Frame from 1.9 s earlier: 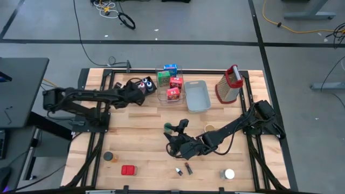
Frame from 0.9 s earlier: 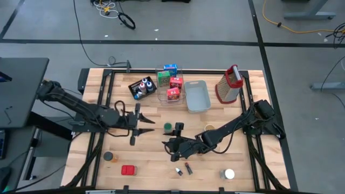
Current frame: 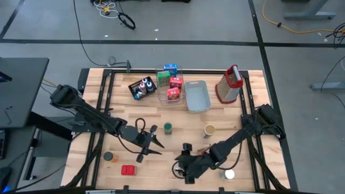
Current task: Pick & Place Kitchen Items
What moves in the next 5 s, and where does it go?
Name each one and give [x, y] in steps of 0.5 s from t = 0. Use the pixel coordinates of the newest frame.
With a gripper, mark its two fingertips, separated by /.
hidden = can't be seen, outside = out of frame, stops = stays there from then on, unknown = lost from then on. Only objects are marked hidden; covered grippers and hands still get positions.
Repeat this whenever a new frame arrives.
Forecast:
red lipstick in dark tube: hidden hidden [189, 168] hidden hidden hidden [170, 150] [164, 149] [161, 148] [160, 147] [158, 144]
robot's left gripper: [164, 148]/[161, 154] [164, 148]/[162, 154] [164, 148]/[162, 154] [164, 148]/[162, 154] [164, 148]/[162, 154] [164, 148]/[162, 154] [163, 144]/[161, 150] [163, 143]/[160, 151] [161, 144]/[158, 150] [160, 145]/[159, 148] [158, 142]/[157, 145]
robot's right gripper: [174, 169]/[174, 159] [186, 172]/[188, 163] [195, 173]/[198, 165] [187, 174]/[191, 166] [190, 169]/[192, 164] [184, 159]/[185, 157] [170, 151]/[171, 148] [162, 150]/[162, 148] [160, 150]/[160, 147] [159, 149]/[160, 146] [162, 152]/[163, 145]

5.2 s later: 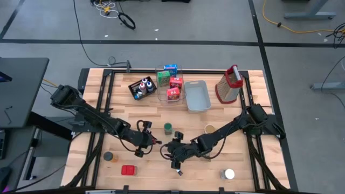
red lipstick in dark tube: [156, 142] [150, 122] hidden [123, 104] [123, 104] hidden hidden hidden hidden hidden hidden
robot's left gripper: [157, 140]/[156, 143] [150, 121]/[150, 124] [132, 94]/[134, 97] [132, 90]/[134, 92] [132, 86]/[136, 89] [131, 98]/[134, 102] [126, 100]/[130, 104] [125, 103]/[129, 106] [127, 104]/[129, 106] [130, 93]/[132, 95] [137, 86]/[139, 87]

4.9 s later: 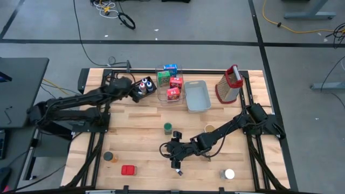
robot's left gripper: [137, 86]/[139, 87] [136, 82]/[140, 83] [137, 82]/[142, 84] [145, 91]/[147, 94] [146, 96]/[148, 99] stops
robot's right gripper: [164, 155]/[165, 147] [164, 155]/[165, 147] [164, 155]/[165, 147] [168, 158]/[169, 150] [176, 173]/[174, 165] [184, 180]/[178, 175] [180, 180]/[173, 171] [180, 179]/[173, 170] [181, 178]/[175, 170] [180, 178]/[175, 169] [178, 175]/[176, 171]

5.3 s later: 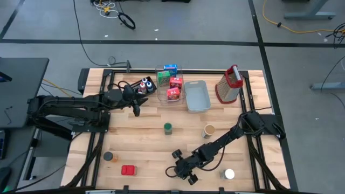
black and silver lipstick: hidden hidden hidden [161, 128] [161, 128] [161, 126] [161, 119] [161, 117] [161, 116] hidden hidden
robot's left gripper: [146, 95]/[148, 99] [145, 91]/[147, 94] [152, 110]/[152, 112] [160, 125]/[160, 128] [160, 125]/[160, 128] [160, 125]/[160, 128] [162, 116]/[163, 120] [162, 116]/[162, 118] [162, 114]/[163, 116] [161, 109]/[161, 111] [142, 93]/[144, 95]
robot's right gripper: [176, 172]/[175, 169] [169, 159]/[168, 156] [163, 139]/[162, 136] [160, 130]/[160, 127] [160, 128]/[160, 125] [160, 127]/[160, 124] [159, 121]/[159, 117] [159, 119]/[159, 116] [159, 119]/[159, 114] [161, 119]/[162, 113] [162, 126]/[163, 119]

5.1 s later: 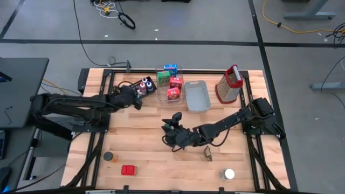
robot's left gripper: [136, 92]/[139, 94] [133, 87]/[137, 89] [136, 86]/[140, 89] [142, 88]/[145, 91] stops
robot's right gripper: [162, 126]/[163, 120] [159, 134]/[158, 127] [157, 135]/[157, 127] [161, 131]/[162, 122] [163, 130]/[164, 121] [166, 131]/[168, 121] [167, 131]/[168, 124] [163, 129]/[165, 122] [171, 115]/[174, 108] [192, 91]/[198, 86] [193, 87]/[200, 83]

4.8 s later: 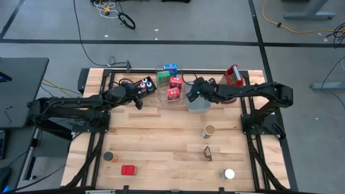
tan spice jar: [208, 131] [208, 131] [208, 131] [208, 131] [208, 131] [208, 131] hidden hidden hidden hidden [189, 120]
robot's right gripper: [192, 89]/[198, 85] [197, 86]/[204, 83] [196, 85]/[203, 82] [191, 80]/[197, 76] [182, 113]/[184, 105] [181, 113]/[183, 104] [182, 117]/[183, 107] [197, 135]/[198, 123] [205, 134]/[208, 124] [200, 134]/[202, 125] [186, 116]/[189, 106]

